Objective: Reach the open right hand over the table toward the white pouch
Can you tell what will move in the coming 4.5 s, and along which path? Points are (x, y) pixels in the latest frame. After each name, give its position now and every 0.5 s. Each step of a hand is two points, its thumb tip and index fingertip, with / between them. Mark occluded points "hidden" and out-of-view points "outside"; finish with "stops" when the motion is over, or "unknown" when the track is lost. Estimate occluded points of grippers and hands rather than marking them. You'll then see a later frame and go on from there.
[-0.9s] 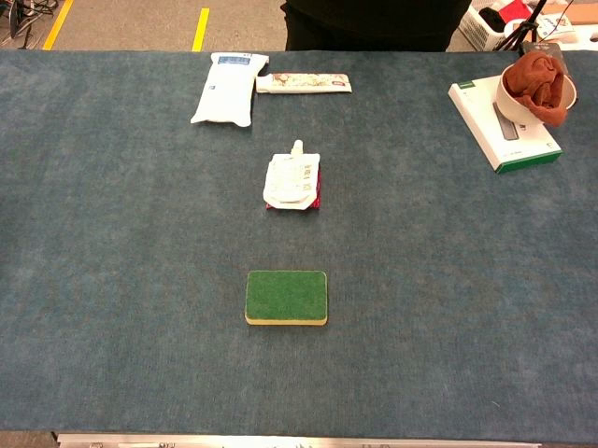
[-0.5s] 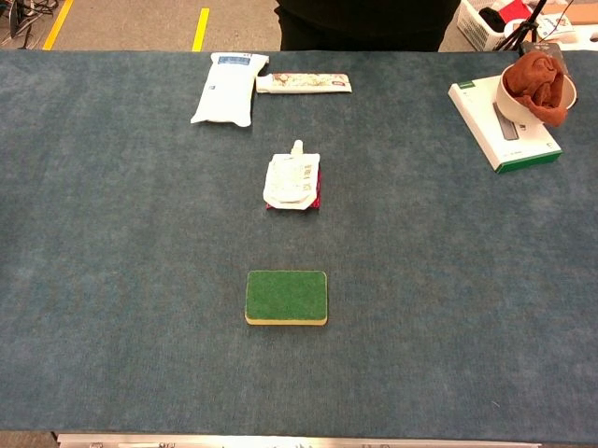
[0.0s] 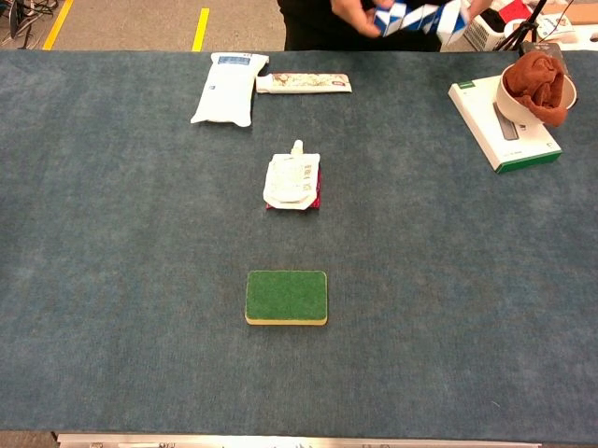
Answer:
blue and white snake puzzle: (421, 20) (376, 78) stops
human hand on the left: (390, 6)/(377, 35) (336, 32)/(321, 59) outside outside outside outside outside outside outside outside
human hand on the right: (455, 3)/(455, 27) (429, 22)/(429, 43) outside outside outside outside outside outside outside outside
black robot hand: outside outside outside outside outside outside (596, 91)/(517, 106) (536, 77)/(411, 142) (531, 96)/(396, 176) (529, 91)/(393, 175)

